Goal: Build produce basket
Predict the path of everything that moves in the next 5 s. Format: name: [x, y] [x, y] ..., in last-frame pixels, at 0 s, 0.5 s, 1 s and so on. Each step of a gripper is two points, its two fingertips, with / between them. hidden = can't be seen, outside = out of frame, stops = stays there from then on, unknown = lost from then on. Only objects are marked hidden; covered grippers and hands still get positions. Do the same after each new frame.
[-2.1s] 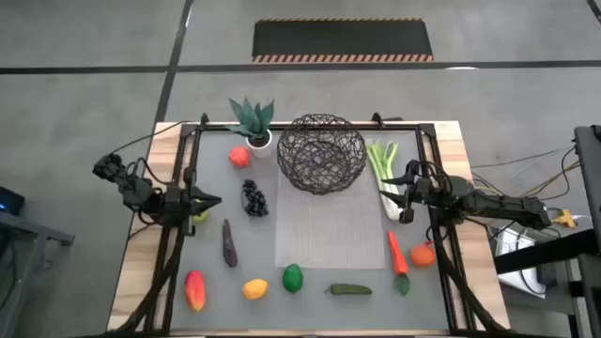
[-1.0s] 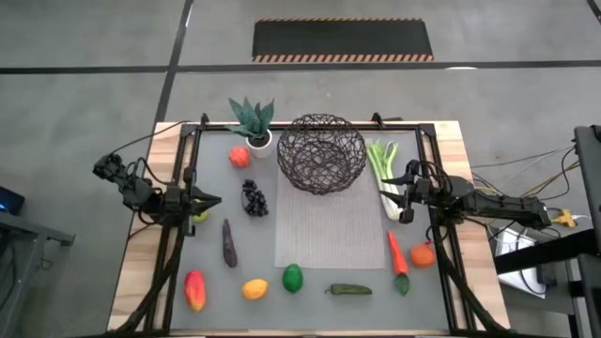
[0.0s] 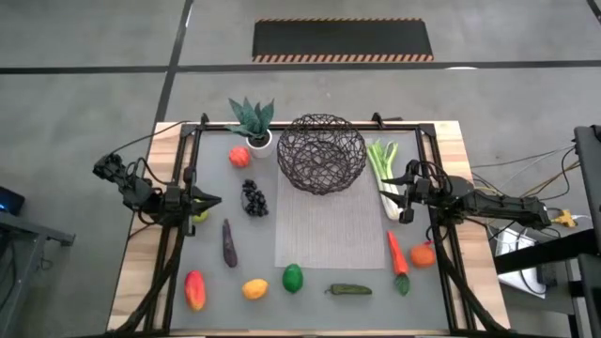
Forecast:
robot's left gripper: [225, 202]/[225, 203] [225, 202]/[225, 203] [225, 202]/[225, 203] [223, 200]/[223, 201] [214, 190]/[214, 190] [235, 191]/[235, 191] [244, 183]/[245, 183] [246, 177]/[246, 177] [230, 160]/[236, 166] [233, 153]/[243, 166] [234, 151]/[244, 165]

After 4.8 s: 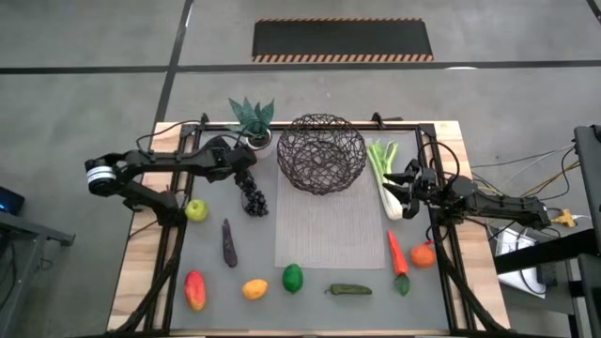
red round fruit: hidden hidden hidden [239, 164] [260, 165] [279, 163] [294, 163] stops
robot's left gripper: [232, 151]/[242, 165] [234, 152]/[244, 166] [236, 155]/[242, 163] [232, 163]/[238, 172] [252, 168]/[257, 176] [274, 162]/[274, 172] [290, 164]/[289, 172] stops
robot's right gripper: [379, 186]/[380, 179] [379, 186]/[380, 179] [379, 186]/[380, 179] [379, 186]/[380, 179] [379, 191]/[379, 183] [384, 180]/[385, 171] [368, 171]/[371, 160] [339, 176]/[344, 153] [320, 177]/[324, 153] [301, 176]/[305, 151] [300, 173]/[303, 154]

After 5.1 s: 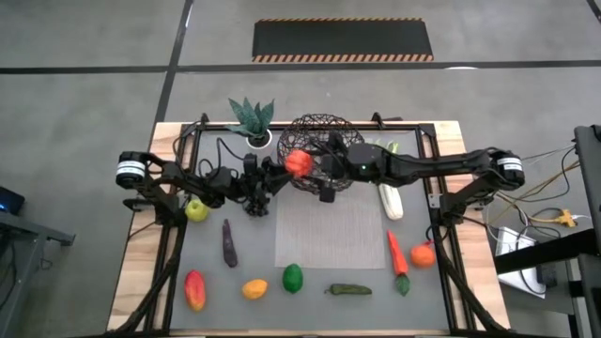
red round fruit: [299, 163] [316, 156] [316, 147] stops
robot's left gripper: [294, 166]/[294, 175] [289, 166]/[287, 180] [283, 164]/[279, 179] [283, 164]/[280, 179] [283, 164]/[280, 179] [283, 164]/[280, 179] [284, 165]/[280, 180] [290, 191]/[285, 208] [291, 224]/[284, 240] [284, 265]/[277, 282] [265, 284]/[257, 303]
robot's right gripper: [301, 174]/[304, 155] [316, 165]/[321, 148] [316, 151]/[325, 141] [311, 144]/[321, 136] [312, 147]/[323, 138] [311, 148]/[323, 138] [314, 142]/[326, 132] [325, 166]/[333, 150] [331, 231]/[330, 209] [326, 274]/[325, 252] [314, 299]/[321, 281]

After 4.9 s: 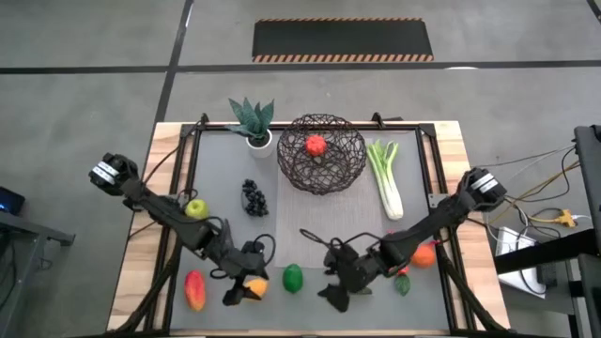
green lime: [293, 278] [293, 278] [293, 278] [293, 278] hidden hidden hidden [312, 161] [307, 158] [301, 153] [313, 138]
robot's left gripper: [267, 281]/[260, 300] [258, 281]/[250, 300] [251, 269]/[244, 289] [249, 262]/[243, 282] [249, 259]/[244, 279] [251, 257]/[246, 278] [257, 256]/[254, 278] [261, 245]/[261, 267] [260, 235]/[264, 256] [260, 233]/[264, 254] [259, 229]/[264, 250]
robot's right gripper: [318, 295]/[323, 276] [304, 288]/[319, 275] [290, 278]/[307, 266] [288, 280]/[305, 268] [291, 279]/[305, 269] [295, 283]/[304, 273] [315, 237]/[322, 225] [317, 176]/[324, 164] [311, 164]/[316, 151] [295, 167]/[301, 155] [308, 139]/[318, 133]

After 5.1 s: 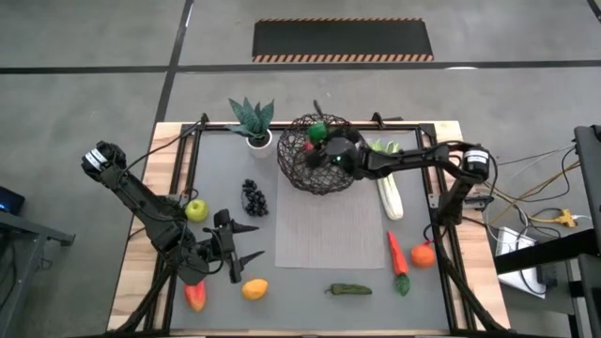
green lime: [317, 133] [334, 133] [333, 142] stops
celery bunch: [386, 178] [386, 178] [386, 178] [386, 178] [386, 178] [386, 178] [386, 178] [386, 178] [387, 178] [388, 175] [382, 159]
robot's right gripper: [314, 136]/[324, 131] [330, 135]/[340, 131] [328, 138]/[343, 132] [327, 142]/[342, 134] [336, 164]/[349, 153] [369, 174]/[383, 164] [382, 184]/[399, 174] [378, 189]/[396, 180] [381, 192]/[396, 185] [386, 190]/[392, 188] [389, 165]/[392, 163]

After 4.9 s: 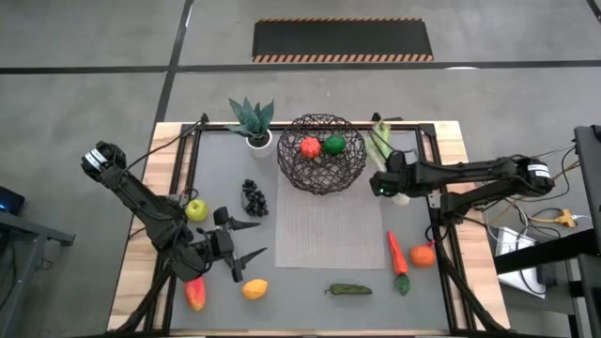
celery bunch: [387, 161] [363, 155] [339, 149] [315, 150] [296, 178] [286, 195] [284, 199] [283, 205] [283, 212] [283, 215] [281, 223]
robot's left gripper: [261, 225]/[267, 247] [265, 228]/[271, 251] [275, 229]/[282, 252] [287, 215]/[296, 235] [300, 209]/[309, 228] [302, 202]/[311, 221] [304, 206]/[310, 219] [306, 217]/[308, 221] [302, 222]/[304, 226] [300, 227]/[302, 232] [299, 234]/[300, 239]
robot's right gripper: [389, 172]/[393, 171] [393, 138]/[395, 137] [362, 149]/[363, 147] [333, 168]/[333, 165] [316, 192]/[316, 189] [309, 204]/[309, 201] [308, 206]/[307, 203] [307, 218]/[306, 203] [299, 226]/[300, 204] [301, 230]/[302, 208] [306, 239]/[301, 216]

